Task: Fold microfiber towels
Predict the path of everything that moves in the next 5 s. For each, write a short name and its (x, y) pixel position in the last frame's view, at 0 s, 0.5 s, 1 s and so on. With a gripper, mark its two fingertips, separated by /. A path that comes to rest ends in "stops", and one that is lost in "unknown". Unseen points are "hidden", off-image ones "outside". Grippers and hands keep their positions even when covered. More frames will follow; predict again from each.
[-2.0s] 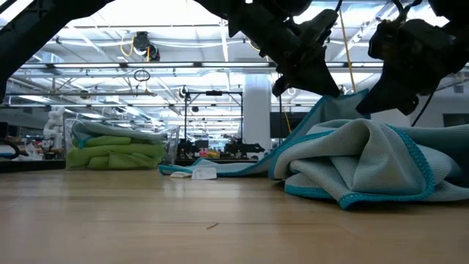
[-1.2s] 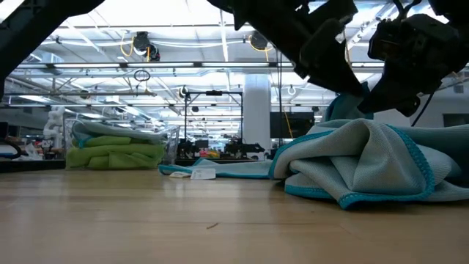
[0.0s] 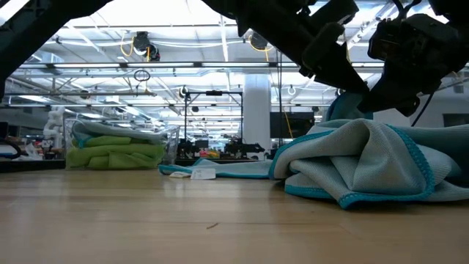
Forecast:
light blue towel with white tags: (315, 149) (314, 147) (302, 142) (297, 144) (295, 145) (295, 145) (292, 138) (291, 104) (282, 88) (275, 93) (301, 95)
robot's left gripper: (362, 90)/(365, 89) (351, 85)/(351, 85) (326, 72)/(326, 72) (316, 81)/(316, 81) (309, 86)/(310, 86) (308, 87)/(308, 87) (304, 90)/(304, 89) (283, 15)/(284, 14) (265, 11)/(266, 10) (256, 19)/(257, 19) (264, 25)/(265, 25)
robot's right gripper: (360, 107)/(360, 107) (364, 100)/(363, 106) (390, 107)/(381, 121) (370, 143)/(366, 146) (362, 151)/(361, 150) (351, 150)/(352, 150) (349, 137)/(349, 137) (337, 45)/(337, 45) (314, 20)/(314, 20) (304, 29)/(304, 29) (337, 23)/(337, 23)

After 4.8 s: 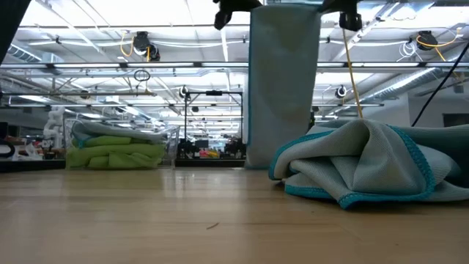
light blue towel with white tags: (282, 86) (328, 110) (326, 133) (317, 148) (315, 156) (314, 162) stops
robot's left gripper: (259, 11)/(259, 11) (278, 51)/(279, 51) (282, 79)/(282, 78) (281, 111)/(282, 111) (284, 126)/(285, 125) (280, 129)/(284, 127) (268, 109)/(274, 103) (292, 134)/(292, 138) (289, 157)/(290, 165) (288, 178)/(288, 179) (281, 166)/(282, 166)
robot's right gripper: (319, 17)/(319, 17) (381, 40)/(381, 40) (383, 98)/(383, 98) (358, 124)/(358, 124) (351, 137)/(351, 137) (347, 140)/(353, 142) (357, 106)/(360, 118) (377, 102)/(371, 119) (376, 99)/(373, 116) (377, 112)/(375, 126) (393, 127)/(379, 139)

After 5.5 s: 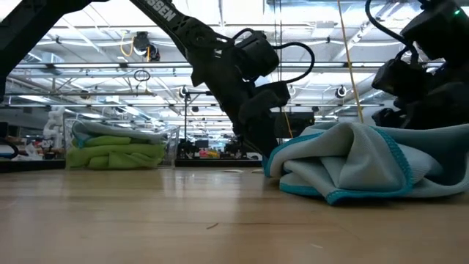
light blue towel with white tags: (314, 164) (314, 164) (313, 164) (313, 164) (314, 160) (315, 149) (311, 143) (309, 150) (309, 155) (308, 160) (307, 163)
crumpled light blue towel with teal trim: (370, 162) (368, 161) (370, 162) (374, 162) (379, 164) (385, 166) stops
robot's left gripper: (282, 163)/(282, 163) (283, 160)/(283, 160) (283, 160)/(284, 159) (272, 170)/(274, 168) (265, 167)/(265, 168) (264, 135)/(264, 135) (268, 117)/(268, 116) (268, 141)/(268, 140) (265, 127)/(271, 123) (282, 115)/(290, 106) (302, 148)/(311, 143)
robot's right gripper: (384, 150)/(367, 152) (369, 167)/(357, 164) (363, 173)/(362, 172) (362, 170)/(362, 170) (362, 169)/(361, 170) (372, 150)/(372, 151) (362, 119)/(362, 121) (351, 138)/(351, 139) (355, 135)/(366, 151) (382, 134)/(403, 152) (371, 135)/(402, 156)

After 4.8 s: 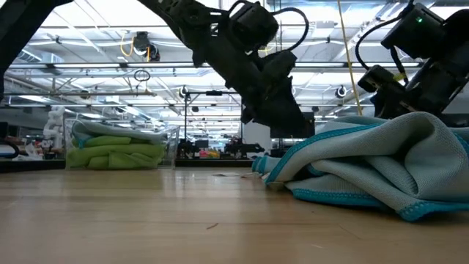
light blue towel with white tags: (308, 163) (306, 163) (305, 164) (305, 164) (297, 163) (285, 143) (275, 105) (278, 91) (284, 84) (277, 81) (270, 78)
robot's left gripper: (294, 132)/(303, 125) (291, 171)/(299, 168) (288, 173)/(295, 170) (288, 173)/(295, 171) (287, 168)/(294, 166) (243, 93)/(254, 82) (266, 70)/(276, 53) (268, 80)/(273, 59) (289, 78)/(281, 64) (278, 78)/(269, 65) (269, 74)/(268, 71)
robot's right gripper: (372, 134)/(396, 151) (364, 148)/(405, 172) (344, 158)/(384, 183) (329, 157)/(352, 177) (327, 169)/(329, 171) (301, 121)/(302, 123) (282, 77)/(283, 78) (283, 62)/(284, 63) (284, 58)/(284, 59) stops

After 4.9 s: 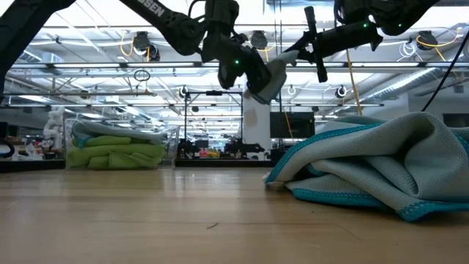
light blue towel with white tags: (271, 79) (264, 71) (216, 76) (167, 85) (154, 94) (143, 99) (131, 103) (119, 107) (113, 113) (114, 119) (113, 120)
robot's left gripper: (271, 75)/(268, 70) (257, 64)/(257, 63) (207, 57)/(207, 57) (168, 66)/(168, 65) (152, 77)/(152, 77) (146, 85)/(147, 85) (139, 96)/(142, 95) (114, 97)/(126, 95) (112, 101)/(128, 101) (119, 105)/(135, 102) (136, 91)/(142, 81)
robot's right gripper: (282, 55)/(283, 57) (284, 53)/(286, 63) (292, 46)/(295, 67) (295, 48)/(299, 69) stops

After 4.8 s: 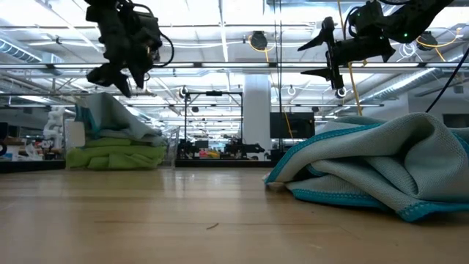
light blue towel with white tags: (113, 120) (113, 120) (113, 120) (119, 118) (126, 116) (128, 121) (128, 121) (126, 122) (122, 122) stops
robot's left gripper: (129, 99)/(141, 91) (147, 72)/(144, 69) (137, 100)/(126, 110) (133, 117)/(129, 121) (137, 110)/(136, 110) (144, 119)/(144, 120) (142, 100)/(142, 109) (121, 104)/(124, 115) (112, 116)/(111, 118) (118, 114)/(112, 117) (106, 100)/(110, 106)

